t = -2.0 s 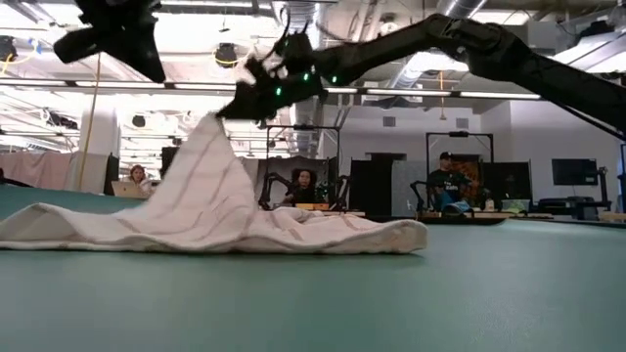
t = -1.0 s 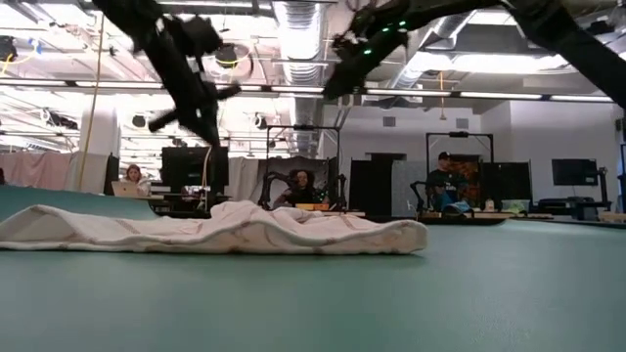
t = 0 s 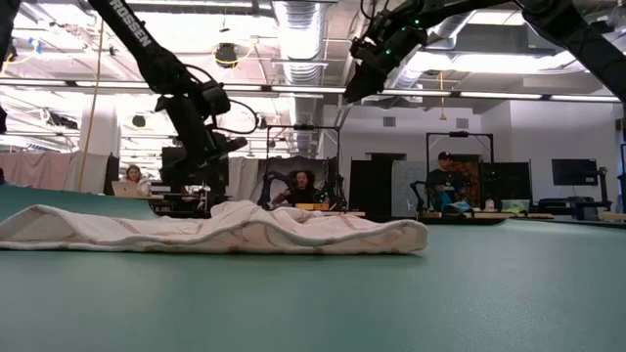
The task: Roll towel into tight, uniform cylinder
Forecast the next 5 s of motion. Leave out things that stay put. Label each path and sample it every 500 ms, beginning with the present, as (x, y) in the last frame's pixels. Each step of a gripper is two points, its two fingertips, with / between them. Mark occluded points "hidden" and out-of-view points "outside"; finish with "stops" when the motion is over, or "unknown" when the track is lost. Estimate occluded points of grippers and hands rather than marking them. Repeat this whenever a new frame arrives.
white towel with red checks: (220, 231) (220, 231) (220, 231) (220, 231) (215, 225) (213, 224) (213, 224) (212, 224) (212, 224) (212, 224) (203, 220)
robot's left gripper: (226, 192)/(228, 192) (216, 197)/(233, 191) (230, 208)/(244, 201) (234, 205)/(234, 205) (199, 173)/(199, 173) (185, 177)/(185, 177) (179, 178)/(179, 178) (181, 178)/(181, 178) (182, 178)/(182, 178) (182, 178)/(182, 178) (180, 173)/(180, 173)
robot's right gripper: (343, 94)/(347, 99) (343, 94)/(347, 100) (343, 94)/(347, 100) (344, 94)/(347, 100) (339, 97)/(343, 104) (304, 168)/(306, 172) (311, 184)/(310, 190) (313, 207)/(313, 212) (314, 212)/(313, 215) (317, 214)/(317, 215) (318, 205)/(318, 205)

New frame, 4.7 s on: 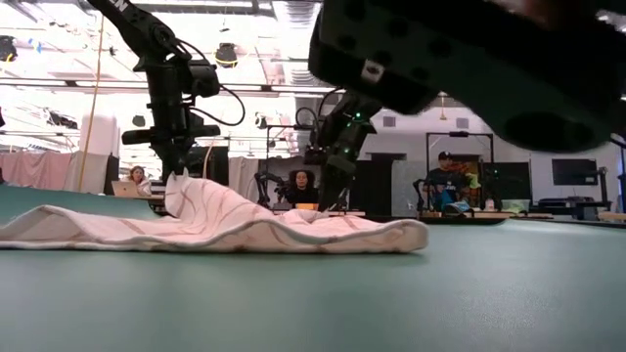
white towel with red checks: (212, 225) (197, 217) (189, 221) (183, 223) (180, 223) stops
robot's left gripper: (182, 178)/(182, 178) (175, 157)/(175, 157) (183, 186)/(183, 186) (177, 197)/(177, 197) (175, 200)/(175, 200) (174, 199)/(181, 201) (168, 186)/(178, 188) (174, 153)/(183, 150) (116, 146)/(130, 141) (115, 156)/(130, 149) (71, 196)/(96, 190)
robot's right gripper: (319, 209)/(319, 209) (319, 205)/(319, 205) (326, 207)/(326, 207) (325, 207)/(325, 207) (323, 206)/(323, 206) (315, 192)/(317, 194) (281, 183)/(282, 184) (289, 187)/(291, 189) (290, 184)/(291, 188) (280, 163)/(280, 165) (290, 119)/(289, 124)

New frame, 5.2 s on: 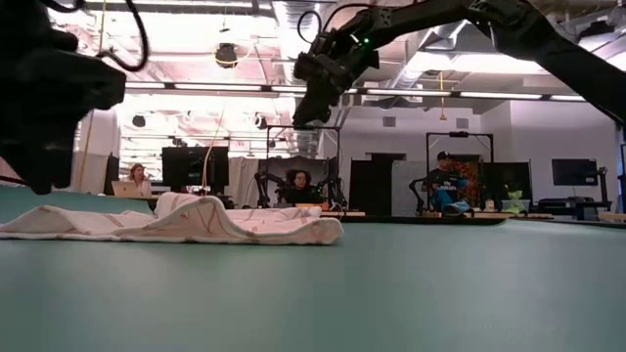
white towel with red checks: (176, 223) (176, 223) (176, 223) (176, 223) (175, 223) (169, 221) (153, 213) (144, 211) (139, 210) (142, 214) (150, 219)
robot's left gripper: (63, 191)/(80, 185) (35, 211)/(36, 215) (42, 204)/(42, 204) (71, 196)/(69, 198) (74, 210)/(68, 218) (46, 226)/(46, 227) (54, 172)/(54, 172) (22, 171)/(22, 172) (5, 173)/(5, 173) outside (3, 172)/outside
robot's right gripper: (295, 117)/(295, 123) (302, 121)/(302, 129) (302, 120)/(302, 128) (306, 121)/(306, 130) (305, 121)/(305, 130) (306, 120)/(306, 129) (301, 118)/(300, 127) (286, 113)/(284, 124) (288, 190)/(287, 197) (290, 206)/(288, 211) (296, 210)/(294, 215)

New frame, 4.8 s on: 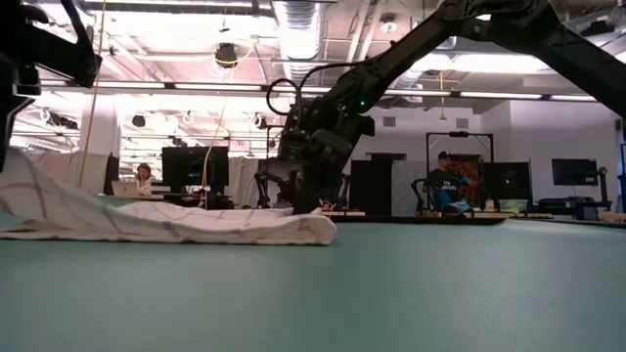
white towel with red checks: (145, 217) (157, 222) (164, 225) (164, 225) (176, 226) (205, 230) (218, 232) stops
robot's left gripper: (13, 172)/(12, 173) outside/(2, 162) (34, 177)/(58, 171) (87, 188)/(109, 181) (120, 181)/(138, 175) (126, 181)/(141, 176) (188, 157)/(199, 148) (224, 142)/(233, 130) (284, 175)/(290, 164) (360, 179)/(361, 178) (372, 216)/(372, 216)
robot's right gripper: (295, 210)/(294, 215) (296, 210)/(294, 215) (297, 210)/(295, 215) (303, 212)/(301, 218) (308, 230)/(307, 231) (363, 236)/(365, 238) (363, 143)/(365, 144) (361, 172)/(363, 174) (364, 213)/(366, 213) (369, 216)/(370, 215) (370, 215)/(371, 215)

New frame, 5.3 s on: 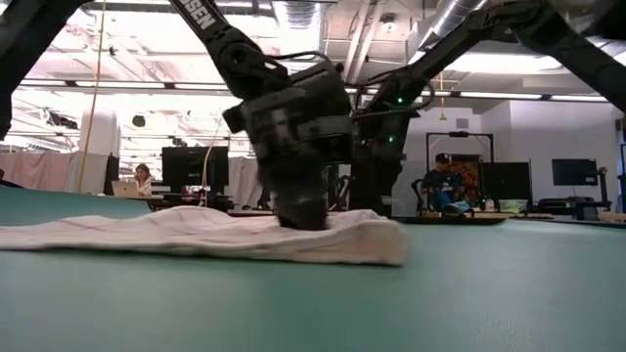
white towel with red checks: (207, 236) (195, 235) (184, 234) (174, 233) (174, 237) (173, 238) (171, 239) (170, 239) (169, 239) (175, 238) (190, 235)
robot's left gripper: (293, 250)/(293, 250) (193, 229)/(193, 229) (242, 127)/(242, 127) (205, 241)/(205, 241) (152, 289)/(152, 289) (96, 307)/(96, 307) (70, 314)/(70, 314) (70, 314)/(70, 314) (72, 314)/(72, 314) (165, 205)/(165, 205) (163, 92)/(163, 92)
robot's right gripper: (375, 202)/(375, 204) (332, 189)/(330, 192) (347, 211)/(346, 213) (362, 225)/(362, 225) (374, 218)/(375, 219) (369, 157)/(366, 160) (397, 196)/(383, 199) (404, 217)/(384, 215) (411, 237)/(396, 232) (429, 236)/(429, 236) (466, 237)/(466, 237)

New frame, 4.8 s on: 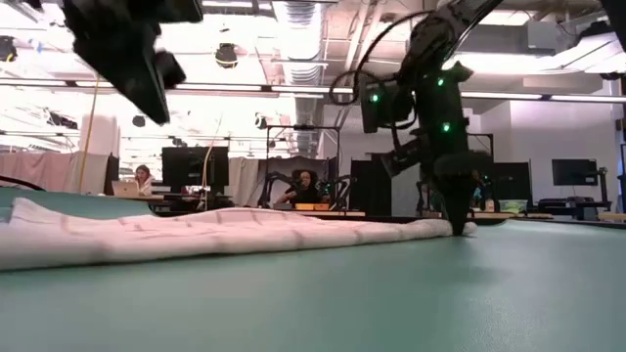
white towel with red checks: (186, 237) (196, 234) (196, 234) (194, 234) (193, 234) (190, 234) (197, 196) (255, 138) (301, 111) (309, 120) (322, 148)
robot's left gripper: (180, 113)/(180, 113) (58, 53)/(58, 53) outside outside outside outside (62, 144)/(62, 144) (195, 5)/(195, 5) (218, 2)/(218, 2) (224, 40)/(224, 40) (212, 98)/(212, 98)
robot's right gripper: (460, 232)/(460, 232) (446, 238)/(446, 238) (442, 238)/(442, 238) (430, 236)/(430, 236) (430, 235)/(430, 235) (437, 236)/(437, 236) (443, 165)/(443, 165) (442, 46)/(442, 46) (433, 15)/(433, 15) (420, 43)/(420, 43) (444, 71)/(444, 71)

